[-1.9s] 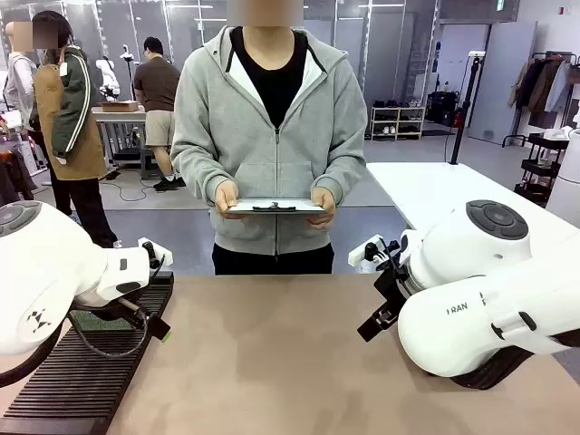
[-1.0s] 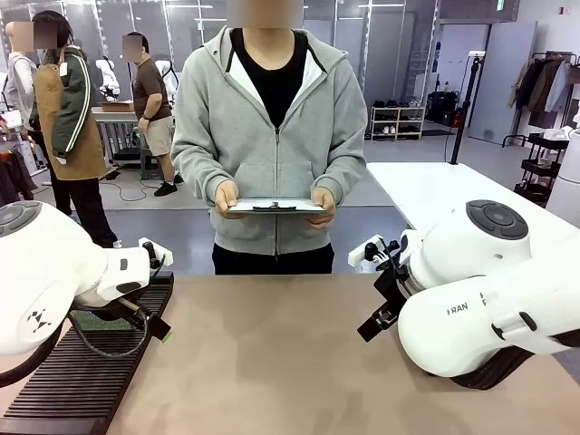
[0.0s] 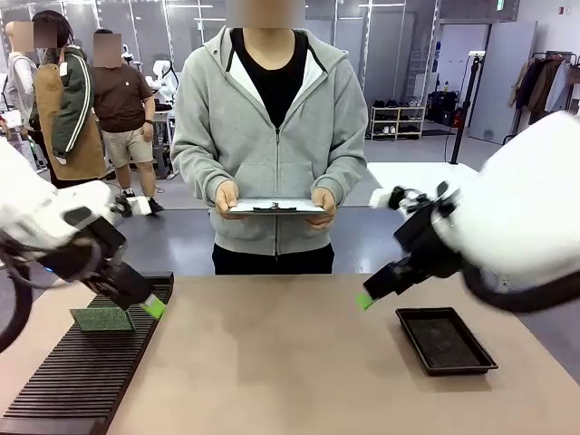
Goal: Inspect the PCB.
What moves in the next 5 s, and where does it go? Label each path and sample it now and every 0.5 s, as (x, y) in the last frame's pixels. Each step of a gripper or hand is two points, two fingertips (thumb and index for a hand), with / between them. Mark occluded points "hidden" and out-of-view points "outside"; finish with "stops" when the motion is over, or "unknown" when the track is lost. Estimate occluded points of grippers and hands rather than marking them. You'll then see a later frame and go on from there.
robot's left gripper: (162, 314)/(135, 305) (71, 267)/(70, 284) outside outside outside outside outside outside outside (9, 307)/(13, 278) (49, 320)/(48, 290)
robot's right gripper: (392, 291)/(360, 303) (457, 270)/(449, 248) (553, 282)/(566, 243) outside stops

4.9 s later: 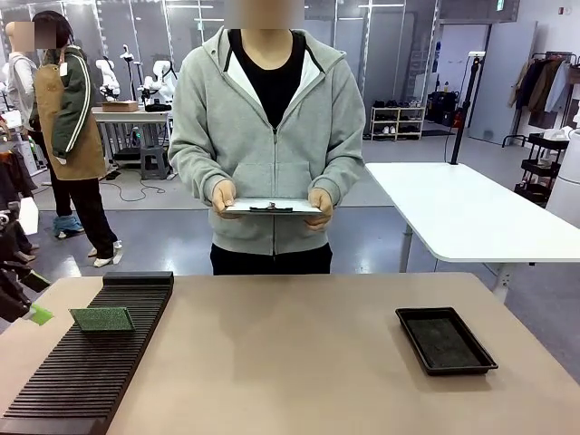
green circuit board: (102, 319) (102, 319) (102, 319) (102, 319) (102, 319) (102, 319) (102, 319) (103, 319) (104, 317) (103, 316) (93, 294)
robot's left gripper: (46, 318)/(46, 287) (50, 320)/(48, 290) (31, 327)/(42, 290) (46, 322)/(60, 288) (65, 325)/(76, 293) (74, 329)/(85, 298) (75, 336)/(85, 312) (85, 327)/(87, 322) (84, 328)/(85, 326) (84, 326)/(84, 325) (71, 306)/(71, 305)

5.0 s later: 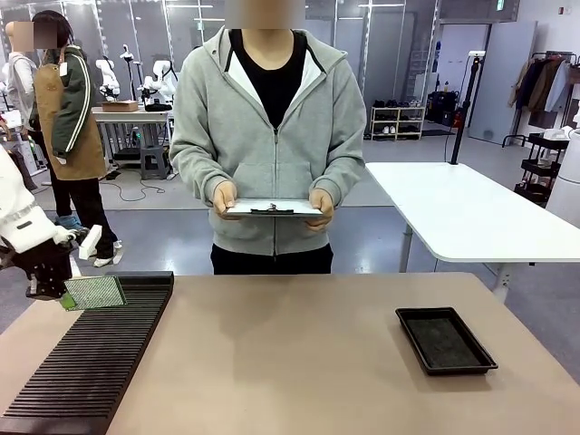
green circuit board: (93, 294) (89, 287) (110, 271) (137, 247) (155, 242) (158, 256) (166, 249) (177, 238) (187, 230) stops
robot's left gripper: (71, 306)/(71, 305) (66, 304)/(66, 303) (84, 309)/(85, 308) (129, 275)/(129, 275) (157, 266)/(157, 266) (161, 278)/(161, 279) (161, 276)/(161, 277) (188, 250)/(189, 251) (195, 243)/(195, 245) stops

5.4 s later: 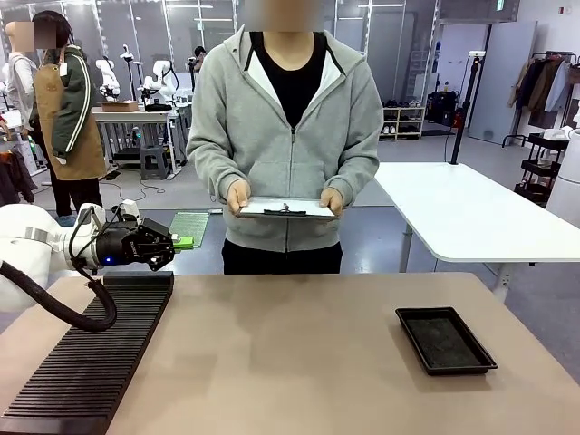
clipboard with white paper: (285, 208) (286, 205) (284, 204) (285, 207) (294, 205) (299, 204) (303, 204) (299, 206) (296, 210) stops
hand on the left: (243, 204)/(255, 216) (244, 202)/(258, 213) (234, 193)/(249, 212) (204, 196)/(218, 221) (192, 216)/(183, 220) (191, 220)/(176, 218) (191, 220)/(176, 218) (191, 220)/(176, 218) (192, 219)/(177, 217) (194, 216)/(178, 214) (195, 212)/(178, 211)
hand on the right: (324, 204)/(315, 217) (324, 202)/(315, 215) (323, 200)/(312, 214) (322, 201)/(313, 217) (330, 198)/(317, 213) (334, 197)/(320, 212) (336, 196)/(322, 211) (336, 199)/(324, 214) stops
robot's left gripper: (195, 243)/(195, 244) (195, 243)/(195, 244) (195, 243)/(195, 244) (195, 243)/(195, 244) (195, 243)/(195, 244) (195, 243)/(195, 244) (195, 243)/(195, 244) (195, 243)/(195, 244) (190, 234)/(194, 252) (187, 231)/(192, 254) (181, 227)/(188, 257)

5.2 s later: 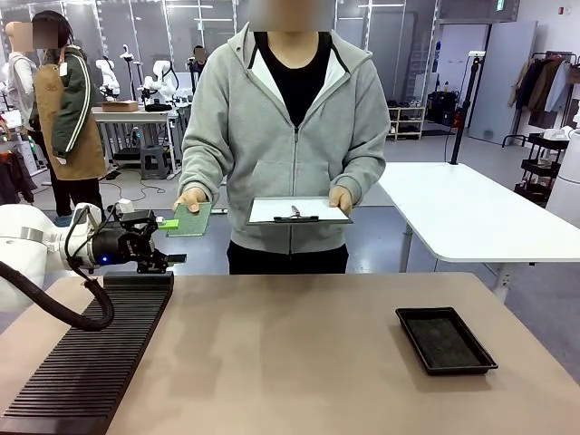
green circuit board: (189, 219) (200, 206) (210, 194) (234, 176) (268, 155) (280, 142) (280, 139) (280, 138) (282, 145) (288, 150) (291, 155)
clipboard with white paper: (296, 210) (296, 211) (296, 213) (294, 211) (291, 208) (287, 202) (287, 199) (287, 198) (288, 199) (290, 199) (293, 199)
hand on the left: (195, 210)/(178, 209) (209, 196)/(190, 200) (223, 182)/(203, 190) (237, 170)/(225, 174) (252, 159)/(252, 155) (258, 149)/(261, 141) (257, 146)/(260, 137) (256, 145)/(260, 137) (259, 148)/(264, 149) (265, 150)/(269, 155) (269, 153)/(270, 160)
robot's left gripper: (181, 227)/(188, 257) (181, 227)/(188, 257) (181, 227)/(188, 257) (176, 223)/(184, 256) (124, 248)/(136, 284) (40, 290)/(64, 327) (23, 293)/(50, 330) stops

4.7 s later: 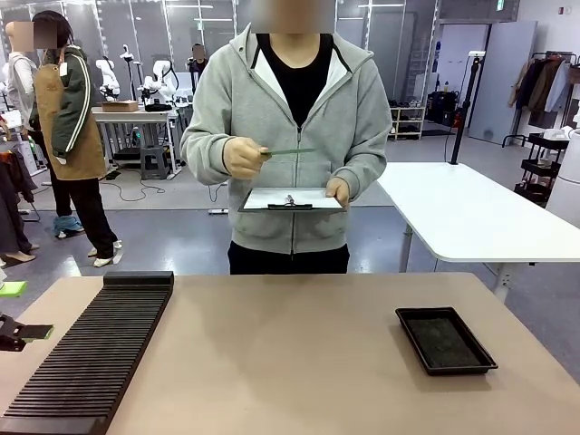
green circuit board: (291, 151) (291, 157) (293, 162) (298, 162) (307, 172) (318, 194) (324, 204) (326, 197) (332, 199) (335, 207) (335, 214)
clipboard with white paper: (291, 199) (294, 198) (297, 198) (300, 199) (302, 204) (297, 211) (295, 213) (297, 210) (299, 210) (303, 211) (308, 212)
hand on the left: (268, 150)/(270, 157) (269, 155)/(270, 162) (271, 159)/(270, 166) (275, 158)/(277, 164) (289, 165)/(287, 174) (312, 182)/(303, 194) (324, 191)/(311, 205) (324, 189)/(316, 202) (328, 192)/(322, 205) (330, 198)/(322, 211) (331, 204)/(321, 216)
hand on the right: (330, 194)/(324, 208) (333, 193)/(327, 208) (336, 193)/(330, 208) (339, 193)/(331, 210) (339, 196)/(332, 214) (333, 196)/(326, 216) (328, 194)/(320, 218) (328, 195)/(320, 218) (330, 196)/(322, 219) (333, 198)/(326, 219) (337, 202)/(331, 219)
robot's right gripper: outside outside outside outside outside outside outside outside outside (567, 306)/outside (501, 296)/(503, 247)

